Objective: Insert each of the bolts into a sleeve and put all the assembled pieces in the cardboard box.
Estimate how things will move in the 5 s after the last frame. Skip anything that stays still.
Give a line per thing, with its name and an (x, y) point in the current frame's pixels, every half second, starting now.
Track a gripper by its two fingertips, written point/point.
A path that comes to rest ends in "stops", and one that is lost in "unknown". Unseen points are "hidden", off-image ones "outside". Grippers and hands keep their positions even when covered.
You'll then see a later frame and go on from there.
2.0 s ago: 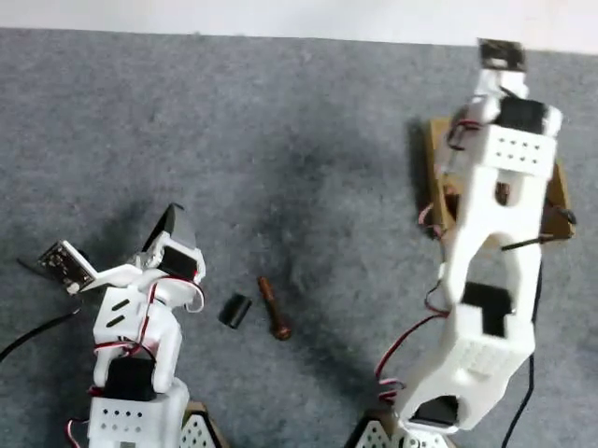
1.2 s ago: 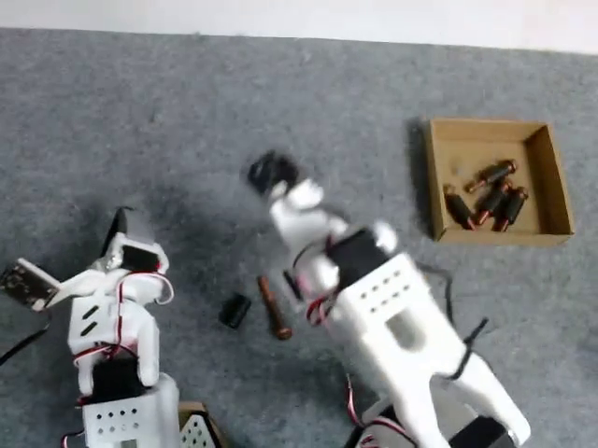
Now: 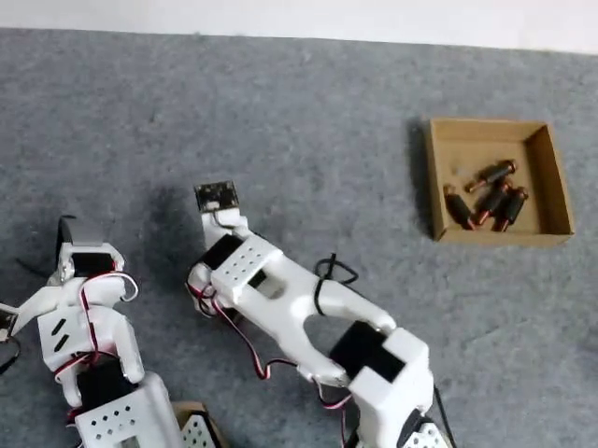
black sleeve: (235, 311) (235, 311) (234, 316) (239, 327) (242, 332) hidden hidden hidden hidden hidden hidden
left gripper: (64, 217)/(74, 218) (64, 217)/(74, 218) (64, 217)/(74, 218) (64, 217)/(74, 218) (64, 217)/(74, 218) (64, 217)/(74, 218) (63, 217)/(73, 218) (62, 217)/(73, 218) (62, 217)/(73, 218) (62, 217)/(73, 218) (120, 231)/(139, 228)
right gripper: (224, 304)/(252, 298) (224, 312)/(251, 305) (226, 320)/(246, 313) (238, 312)/(253, 305) (251, 294)/(269, 285) (243, 317)/(260, 300) (238, 346)/(246, 319) (241, 346)/(243, 319) (242, 340)/(243, 320) (244, 328)/(245, 308) (274, 298)/(282, 283)

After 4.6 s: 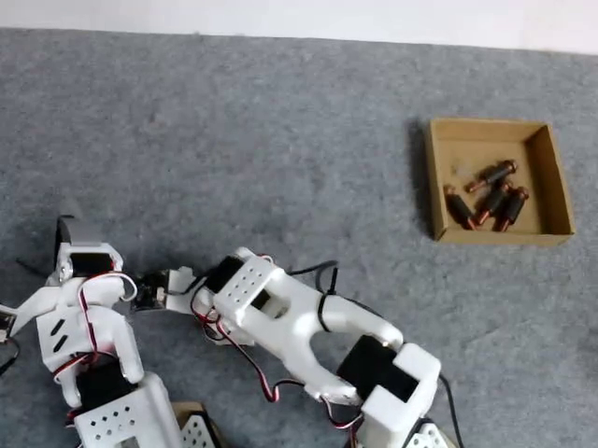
copper bolt: hidden hidden (275, 309) (275, 309) (275, 309) (275, 309) (275, 309) (275, 309) (262, 311) (229, 272) (208, 245)
left gripper: (62, 217)/(73, 218) (134, 234)/(155, 230) (207, 251)/(238, 242) (230, 264)/(263, 255) (240, 277)/(274, 267) (250, 289)/(286, 280) (249, 305)/(283, 299) (252, 310)/(283, 306) (253, 310)/(269, 309) (222, 270)/(231, 276) (199, 241)/(204, 252)
right gripper: (245, 326)/(246, 306) (282, 291)/(291, 278) (319, 255)/(337, 249) (327, 251)/(346, 246) (327, 255)/(347, 249) (328, 259)/(347, 251) (333, 256)/(353, 249) (335, 255)/(354, 248) (335, 259)/(355, 253) (340, 258)/(359, 252) (345, 256)/(364, 251)

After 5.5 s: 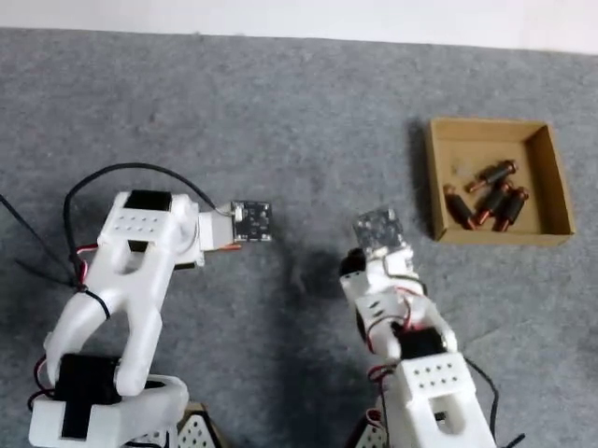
black sleeve: (358, 258) (360, 243) (360, 243) (360, 243) (360, 243) (360, 243) (360, 243) (360, 243) (327, 257) (272, 282) (272, 282)
copper bolt: (208, 249) (208, 254) (208, 265) (208, 266) (208, 266) (208, 266) (207, 266) (199, 256) (207, 242) (226, 231) (233, 233)
left gripper: (199, 245)/(201, 256) (199, 249)/(201, 260) (193, 254)/(209, 267) (190, 253)/(233, 256) (192, 261)/(223, 248) (193, 272)/(218, 253) (195, 273)/(210, 257) (192, 259)/(201, 249) (200, 242)/(211, 233) (219, 227)/(232, 219) (227, 225)/(241, 219)
right gripper: (349, 256)/(368, 250) (349, 243)/(370, 238) (349, 243)/(370, 238) (349, 243)/(370, 238) (349, 243)/(370, 238) (349, 243)/(370, 238) (349, 243)/(370, 238) (349, 243)/(370, 238) (318, 258)/(336, 250) (264, 284)/(280, 270) (264, 284)/(280, 270)

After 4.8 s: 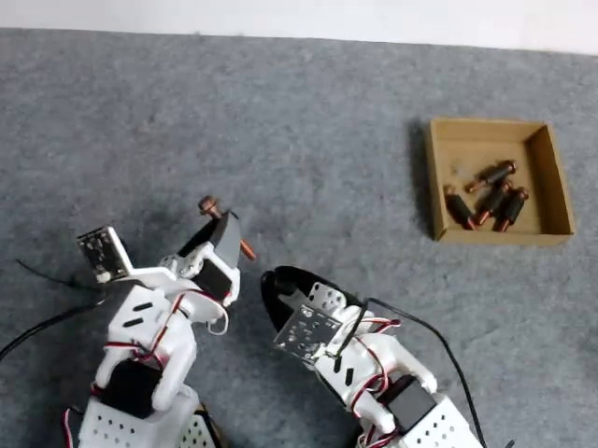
black sleeve: (272, 282) (272, 283) hidden hidden hidden (306, 264) (418, 231) hidden hidden hidden (469, 200)
copper bolt: (226, 227) (243, 241) (256, 256) (265, 270) (275, 270) (306, 261) (420, 227) hidden hidden hidden (470, 201)
left gripper: (220, 220)/(234, 214) (237, 232)/(251, 227) (251, 246)/(265, 241) (262, 260)/(278, 255) (271, 260)/(292, 259) (169, 231)/(224, 190) (172, 235)/(216, 200) (154, 217)/(164, 220) stops
right gripper: (264, 284)/(280, 270) (264, 285)/(280, 270) (268, 284)/(284, 269) (273, 281)/(289, 267) (281, 273)/(298, 259) (299, 262)/(318, 248) (416, 221)/(438, 220) (470, 183)/(492, 183) (467, 193)/(490, 195) (460, 185)/(487, 186) (392, 239)/(423, 234)

